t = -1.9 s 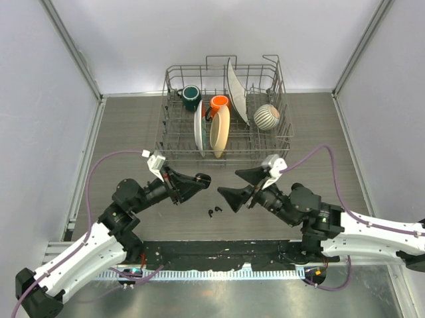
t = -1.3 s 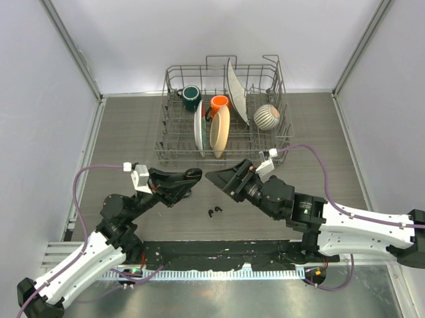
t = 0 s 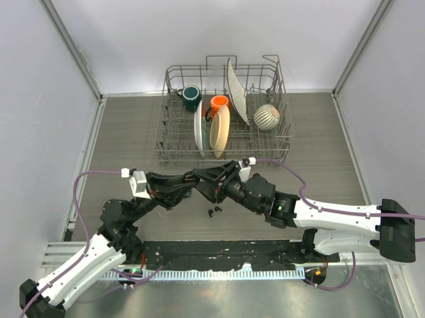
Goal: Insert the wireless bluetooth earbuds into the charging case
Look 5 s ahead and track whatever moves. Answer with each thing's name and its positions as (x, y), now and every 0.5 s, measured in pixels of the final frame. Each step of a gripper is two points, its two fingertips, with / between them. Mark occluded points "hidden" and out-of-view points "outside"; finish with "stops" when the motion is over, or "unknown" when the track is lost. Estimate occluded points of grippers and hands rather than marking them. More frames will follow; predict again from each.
black charging case: (190, 177) (190, 177) (190, 177) (189, 178) (189, 179) (188, 179) (188, 180) (186, 183) (178, 186) (184, 190) (186, 192)
robot's left gripper: (191, 176)/(194, 182) (191, 176)/(194, 182) (191, 175)/(195, 183) (191, 175)/(195, 184) (192, 175)/(196, 183) (193, 175)/(197, 183) (193, 176)/(196, 182) (193, 181)/(196, 188) (182, 182)/(185, 189) (189, 186)/(191, 193) (191, 188)/(193, 195)
robot's right gripper: (193, 172)/(193, 182) (192, 171)/(192, 181) (191, 172)/(191, 181) (191, 172)/(191, 181) (190, 174)/(190, 183) (190, 174)/(190, 183) (190, 173)/(190, 182) (202, 172)/(206, 180) (206, 180)/(216, 176) (192, 195)/(202, 188) (189, 194)/(198, 188)

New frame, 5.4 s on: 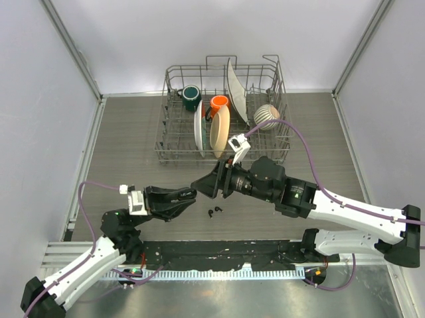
robot's left gripper: (193, 191)/(194, 198) (192, 188)/(194, 196) (192, 187)/(194, 195) (194, 186)/(196, 194) (197, 198)/(197, 207) (192, 196)/(193, 205) (191, 191)/(192, 199) (190, 186)/(192, 194) (194, 188)/(195, 197) (195, 190)/(196, 199) (195, 192)/(196, 200)
robot's right gripper: (192, 185)/(202, 181) (191, 196)/(199, 188) (193, 194)/(201, 187) (193, 191)/(202, 184) (194, 181)/(203, 176) (195, 180)/(203, 174) (189, 188)/(196, 181) (188, 198)/(194, 188) stops

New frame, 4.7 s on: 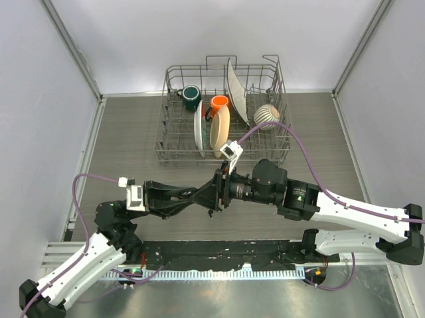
black charging case: (189, 193) (188, 194) (186, 195) (183, 193) (178, 191) stops
robot's left gripper: (195, 192)/(196, 200) (195, 192)/(196, 201) (195, 197)/(196, 206) (189, 192)/(190, 200) (185, 189)/(187, 197) stops
robot's right gripper: (191, 196)/(197, 189) (191, 194)/(197, 188) (191, 186)/(198, 181) (196, 183)/(203, 175) (215, 172)/(226, 169) (221, 192)/(232, 189) (218, 205)/(227, 200) (214, 207)/(222, 203) (215, 208)/(222, 204) (215, 208)/(221, 205) (219, 205)/(223, 203)

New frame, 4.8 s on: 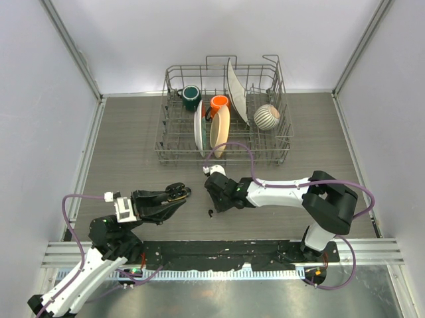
robot's right gripper: (217, 207)/(222, 204) (223, 202)/(228, 202) (231, 201)/(236, 201) (232, 201)/(239, 202) (226, 198)/(238, 196) (226, 199)/(241, 194) (230, 201)/(242, 197) (231, 201)/(243, 197) (232, 204)/(241, 201) stops

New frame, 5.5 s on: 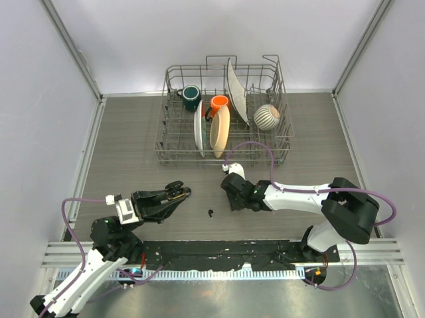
robot's right gripper: (232, 203)/(238, 201) (234, 203)/(238, 201) (232, 193)/(236, 191) (218, 178)/(223, 176) (197, 172)/(202, 169) (180, 176)/(184, 172) (175, 181)/(180, 177) (176, 180)/(181, 177) (176, 182)/(180, 178) stops

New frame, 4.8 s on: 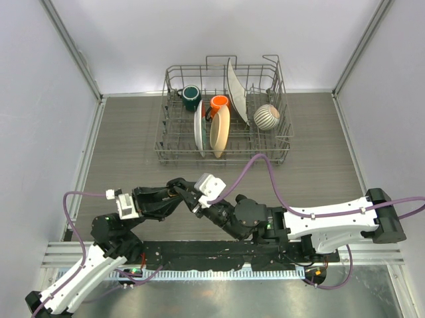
robot's right gripper: (176, 186)/(180, 181) (177, 184)/(181, 180) (178, 184)/(182, 180) (179, 187)/(183, 182) (179, 188)/(183, 183) (168, 191)/(184, 174) (193, 163)/(212, 151) (176, 185)/(188, 176) (175, 185)/(182, 181) (171, 189)/(175, 188) (173, 190)/(177, 187)

